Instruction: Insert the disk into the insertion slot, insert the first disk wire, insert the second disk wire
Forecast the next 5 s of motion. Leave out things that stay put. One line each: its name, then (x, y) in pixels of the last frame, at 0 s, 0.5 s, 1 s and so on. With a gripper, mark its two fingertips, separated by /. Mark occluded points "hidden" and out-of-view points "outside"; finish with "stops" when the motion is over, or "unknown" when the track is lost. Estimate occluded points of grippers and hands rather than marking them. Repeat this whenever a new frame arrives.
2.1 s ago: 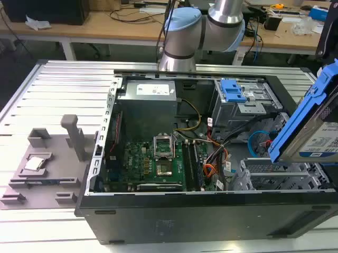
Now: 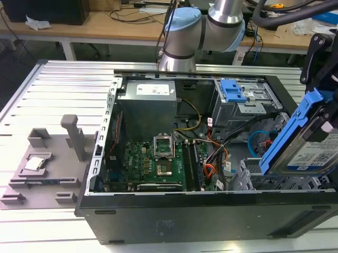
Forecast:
hard disk in blue caddy: (318, 138) (317, 140) (316, 141) (314, 143) (313, 145) (312, 146) (310, 148) (308, 146) (307, 143) (305, 141) (303, 138)
gripper: (299, 120)/(309, 136) (297, 122)/(307, 138) (296, 124)/(305, 140) (294, 126)/(304, 142) (293, 128)/(302, 143) (292, 130)/(301, 145) (290, 132)/(299, 147) (289, 133)/(298, 148) (291, 130)/(299, 145) (289, 127)/(298, 142) (285, 122)/(293, 137)

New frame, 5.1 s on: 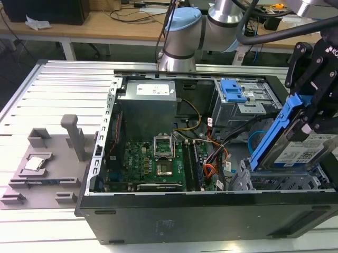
hard disk in blue caddy: (303, 138) (301, 139) (299, 140) (297, 142) (295, 145) (293, 148) (291, 151) (288, 154) (279, 165) (270, 176) (268, 178)
gripper: (284, 121)/(292, 136) (281, 121)/(289, 136) (279, 124)/(286, 138) (277, 128)/(284, 142) (274, 132)/(280, 146) (271, 136)/(277, 150) (268, 140)/(275, 154) (268, 140)/(274, 154) (268, 138)/(275, 156) (269, 143)/(273, 152) (271, 147)/(271, 147)

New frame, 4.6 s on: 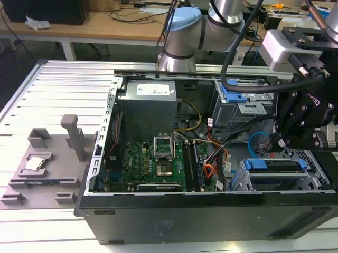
gripper: (270, 144)/(272, 150) (271, 147)/(271, 147) (273, 147)/(273, 147) (280, 147)/(280, 147) (283, 147)/(283, 147) (283, 149)/(283, 149) (285, 149)/(285, 150) (285, 149)/(285, 150) (285, 149)/(285, 150) (284, 147)/(286, 152) (284, 142)/(291, 156)

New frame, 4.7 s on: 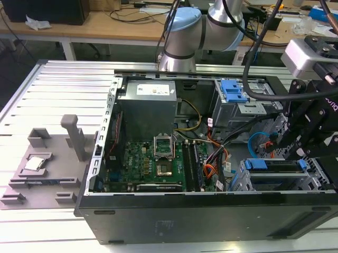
gripper: (282, 143)/(288, 156) (287, 141)/(293, 154) (287, 137)/(293, 150) (284, 131)/(290, 144) (282, 130)/(288, 142) (280, 131)/(286, 143) (277, 134)/(283, 145) (276, 135)/(282, 147) (277, 138)/(281, 145) (278, 140)/(280, 143) (282, 141)/(283, 144)

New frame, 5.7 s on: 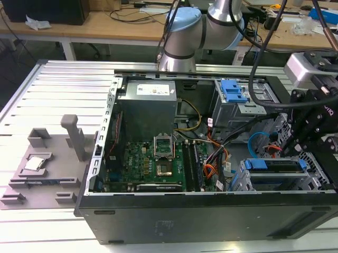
gripper: (286, 149)/(288, 152) (286, 151)/(287, 154) (286, 152)/(287, 155) (286, 155)/(288, 158) (286, 156)/(288, 159) (287, 157)/(288, 160) (287, 157)/(288, 160) (287, 154)/(290, 161) (292, 148)/(295, 153) (295, 146)/(296, 146) (299, 141)/(300, 141)

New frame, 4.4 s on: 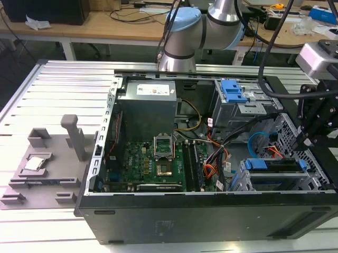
gripper: (296, 146)/(296, 147) (298, 143)/(298, 143) (301, 139)/(301, 139) (301, 139)/(301, 139) (301, 139)/(301, 139) (300, 138)/(301, 140) (297, 134)/(303, 143) (288, 130)/(293, 139) (277, 129)/(282, 138) (268, 131)/(272, 140) (267, 132)/(272, 141)

